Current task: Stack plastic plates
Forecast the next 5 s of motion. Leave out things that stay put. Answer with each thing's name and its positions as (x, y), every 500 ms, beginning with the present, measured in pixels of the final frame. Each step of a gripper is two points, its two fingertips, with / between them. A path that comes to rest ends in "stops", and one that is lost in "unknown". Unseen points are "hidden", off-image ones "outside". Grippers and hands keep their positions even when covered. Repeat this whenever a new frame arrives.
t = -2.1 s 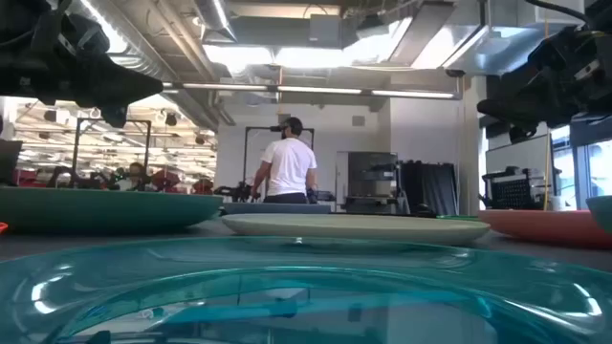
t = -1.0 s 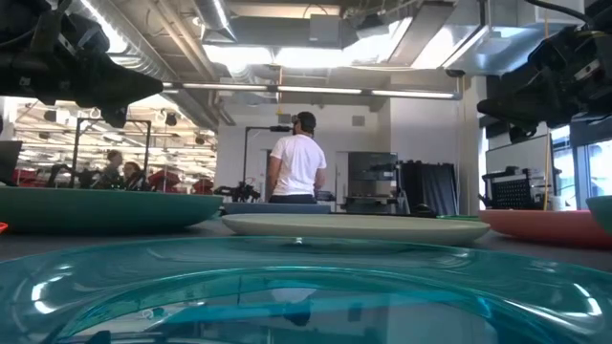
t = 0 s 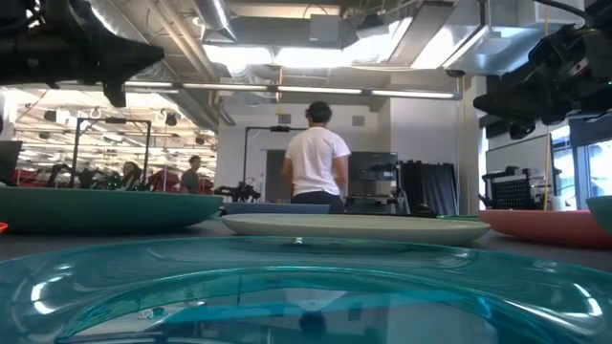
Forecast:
robot's left gripper: (161, 47)/(161, 46) (160, 29)/(159, 27) (182, 28)/(182, 27) (232, 28)/(232, 27) (277, 20)/(277, 19) (288, 61)/(293, 49) (231, 84)/(239, 63) (170, 132)/(172, 116) (145, 196)/(146, 192) (144, 215)/(144, 218) (145, 216)/(145, 217)
robot's right gripper: (474, 105)/(474, 105) (471, 67)/(471, 67) (467, 69)/(467, 69) (468, 64)/(468, 64) (468, 64)/(468, 65) (469, 58)/(469, 58) (453, 51)/(453, 51) (443, 74)/(443, 74) stops

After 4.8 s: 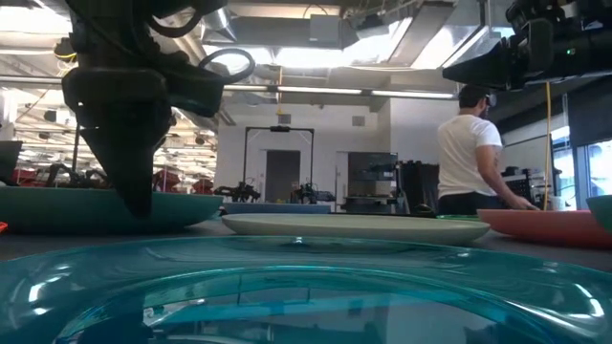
dark green plate: (103, 210) (121, 210) (120, 210) (178, 176) (237, 141) (315, 144) (388, 170) (385, 185) (372, 201) (364, 208) (364, 208)
robot's left gripper: (146, 216)/(146, 217) (147, 215)/(147, 215) (135, 216)/(135, 216) (151, 171)/(151, 171) (228, 113)/(228, 112) (314, 127)/(313, 127) (342, 179)/(342, 179) (348, 177)/(345, 178) (351, 171)/(344, 178) (330, 136)/(324, 139) (295, 102)/(291, 101)
robot's right gripper: (443, 74)/(443, 74) (443, 75)/(443, 75) (443, 77)/(443, 77) (444, 78)/(444, 78) (444, 79)/(444, 79) (447, 89)/(446, 89) (452, 98)/(451, 98) (452, 99)/(452, 99) (456, 95)/(453, 98) (464, 87)/(454, 96) (460, 110)/(450, 117)

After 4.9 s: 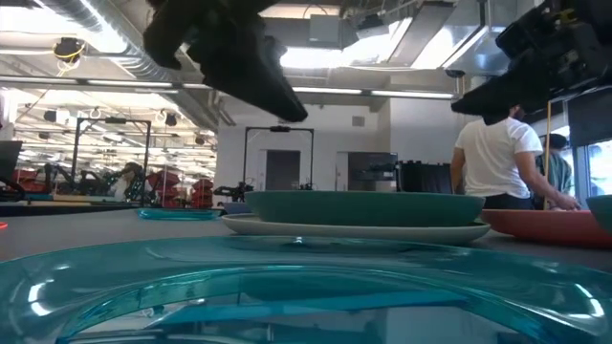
robot's left gripper: (301, 114)/(297, 114) (284, 80)/(281, 75) (284, 79)/(282, 74) (282, 82)/(281, 76) stops
robot's right gripper: (463, 102)/(452, 110) (450, 114)/(441, 121) (454, 116)/(444, 125) (449, 113)/(438, 123) (500, 98)/(479, 111) (587, 96)/(554, 118) outside/(577, 151) outside/(580, 159) outside/(602, 166) outside/(602, 206) outside/(609, 219)

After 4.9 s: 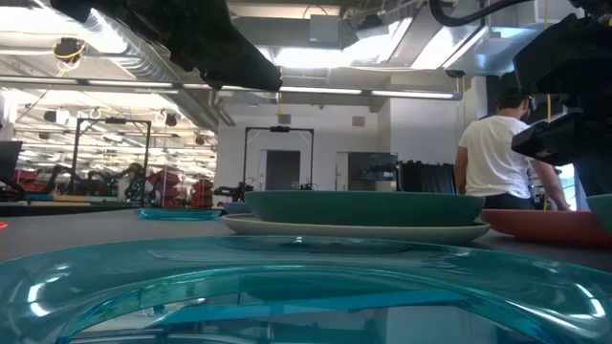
dark green plate: (364, 208) (364, 208) (364, 208) (364, 208) (364, 208) (364, 208) (364, 208) (363, 208) (355, 208) (350, 208) (350, 208)
dark green plate: (602, 212) (600, 202) (598, 192) (593, 159) (588, 109) (564, 105) (485, 154) (425, 138) (377, 165) (350, 193) (349, 197)
robot's right gripper: outside/(606, 219) outside outside (608, 159)/(607, 159) (593, 121)/(593, 121) (536, 106)/(535, 106) (438, 83)/(438, 83) (384, 73)/(384, 73) (377, 97)/(377, 97) (372, 127)/(372, 127) (384, 141)/(384, 147)

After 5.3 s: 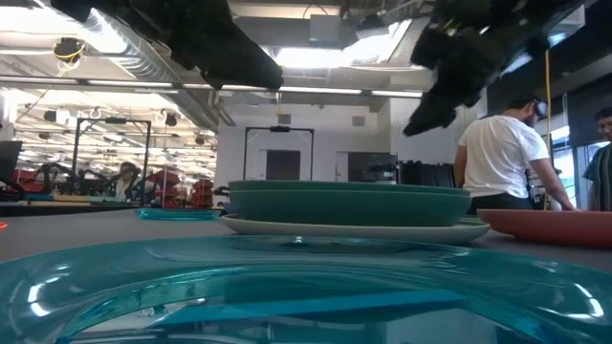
coral red plate: (553, 227) (553, 227) (553, 227) (553, 227) (548, 222) (542, 216) (526, 204) (467, 171) (408, 137) (368, 154) (356, 166)
robot's left gripper: (283, 81)/(281, 74) (293, 79)/(295, 73) (298, 96)/(300, 91) (295, 89)/(297, 82) stops
robot's right gripper: (414, 121)/(409, 131) (488, 112)/(472, 122) (574, 125)/(546, 140) outside/(598, 196) outside/(598, 233) outside/(607, 240) (573, 198)/(573, 198) (514, 148)/(514, 148) (462, 120)/(462, 120) (413, 164)/(413, 164) (403, 175)/(402, 175)

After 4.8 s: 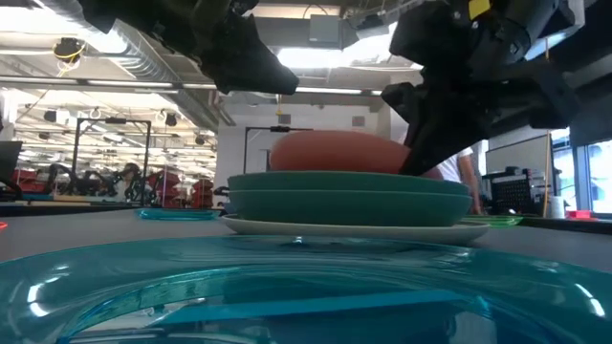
grey-blue plate: (276, 210) (276, 210) (276, 210) (276, 210) (276, 210) (276, 210) (276, 210) (276, 210) (276, 195) (276, 180) (276, 164)
transparent teal plate: (179, 214) (179, 214) (179, 214) (179, 214) (179, 214) (179, 214) (179, 214) (179, 214) (175, 214) (171, 213) (166, 213)
robot's left gripper: (295, 89)/(298, 84) (295, 89)/(298, 83) (295, 89)/(298, 84) (299, 103)/(304, 100) (269, 140)/(279, 137) (236, 166)/(247, 164) (245, 174)/(243, 179) (247, 197)/(243, 206) (249, 219)/(245, 227) (249, 218)/(249, 219) (270, 167)/(270, 167)
robot's right gripper: (403, 176)/(402, 176) (403, 174)/(402, 174) (428, 154)/(406, 153) (469, 62)/(444, 70) (448, 53)/(435, 53) (424, 59)/(418, 60) (418, 79)/(413, 78) stops

